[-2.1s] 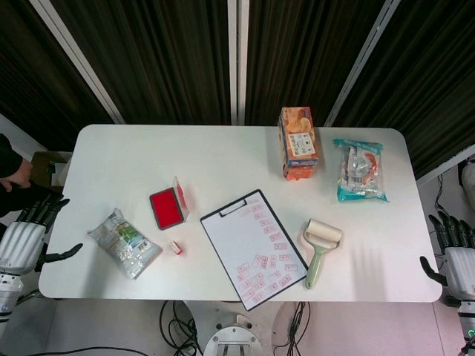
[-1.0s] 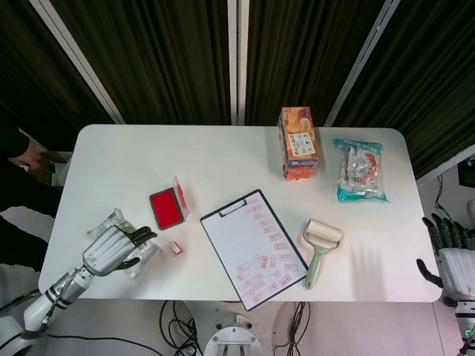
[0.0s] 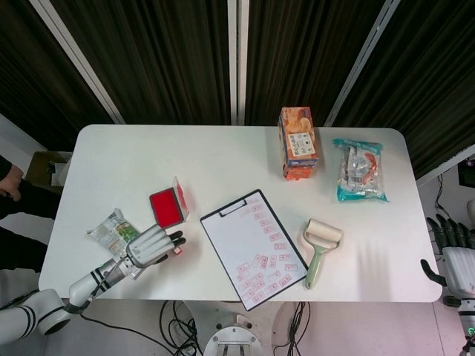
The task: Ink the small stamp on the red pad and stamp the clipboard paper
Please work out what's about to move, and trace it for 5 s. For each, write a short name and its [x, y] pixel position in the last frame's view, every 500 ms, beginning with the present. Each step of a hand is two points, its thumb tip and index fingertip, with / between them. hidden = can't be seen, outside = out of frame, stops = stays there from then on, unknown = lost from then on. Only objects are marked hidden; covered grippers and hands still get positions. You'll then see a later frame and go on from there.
small red and white stamp: [175, 248] [175, 248] [175, 248] [175, 246] [172, 238] [161, 216] [168, 205] [168, 202] [165, 202] stops
left robot hand: [167, 256]/[185, 240] [171, 252]/[184, 240] [173, 251]/[184, 241] [174, 250]/[182, 240] [171, 242]/[176, 233] [160, 220]/[161, 210] [166, 209]/[168, 199] [168, 206]/[168, 197] [165, 207]/[166, 197] stops
human hand: [18, 200]/[10, 197] [34, 168]/[26, 171] [24, 189]/[16, 189] [21, 193]/[13, 191] [33, 175]/[23, 175] [41, 161]/[34, 164] outside outside outside outside outside

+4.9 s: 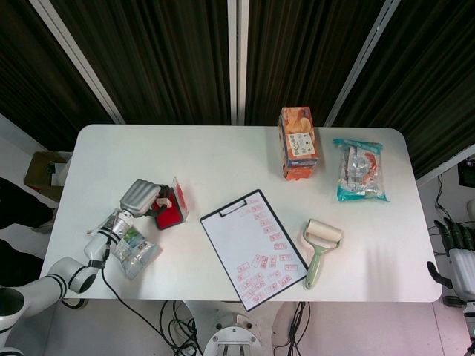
small red and white stamp: [164, 202] [154, 191] [196, 213] [229, 222] [237, 214] [236, 212] [235, 211] [229, 213] stops
left robot hand: [165, 206]/[165, 197] [154, 195]/[157, 185] [194, 217]/[197, 208] [229, 225]/[233, 216] [237, 218]/[241, 209] [237, 215]/[241, 207] [236, 215]/[238, 206] [229, 217]/[231, 207] stops
human hand: outside outside outside outside [4, 175]/[1, 178] outside [2, 163]/[0, 168] outside [4, 185]/[1, 189] [4, 202]/[1, 205] outside

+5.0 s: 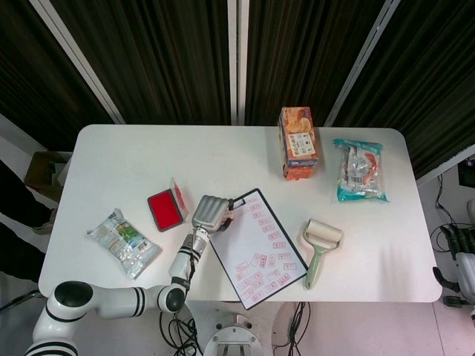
small red and white stamp: [229, 215] [227, 215] [223, 212] [182, 239] [168, 248] stops
left robot hand: [229, 220]/[231, 210] [228, 219]/[229, 209] [225, 217]/[225, 205] [183, 243]/[183, 233] [168, 252]/[169, 243] [168, 254]/[169, 244] [169, 252]/[171, 243] [170, 254]/[171, 244] [170, 254]/[171, 244] [169, 254]/[175, 241] [169, 254]/[178, 235]
right robot hand: [434, 268]/[441, 227] [434, 267]/[440, 227] [432, 266]/[438, 225] [428, 264]/[433, 223] stops
human hand: outside [4, 164]/[1, 169] [5, 222]/[1, 225] [7, 180]/[1, 184] outside [21, 204]/[9, 207] [19, 240]/[6, 245] [19, 208]/[10, 214] outside [12, 188]/[2, 191] [3, 254]/[1, 263]

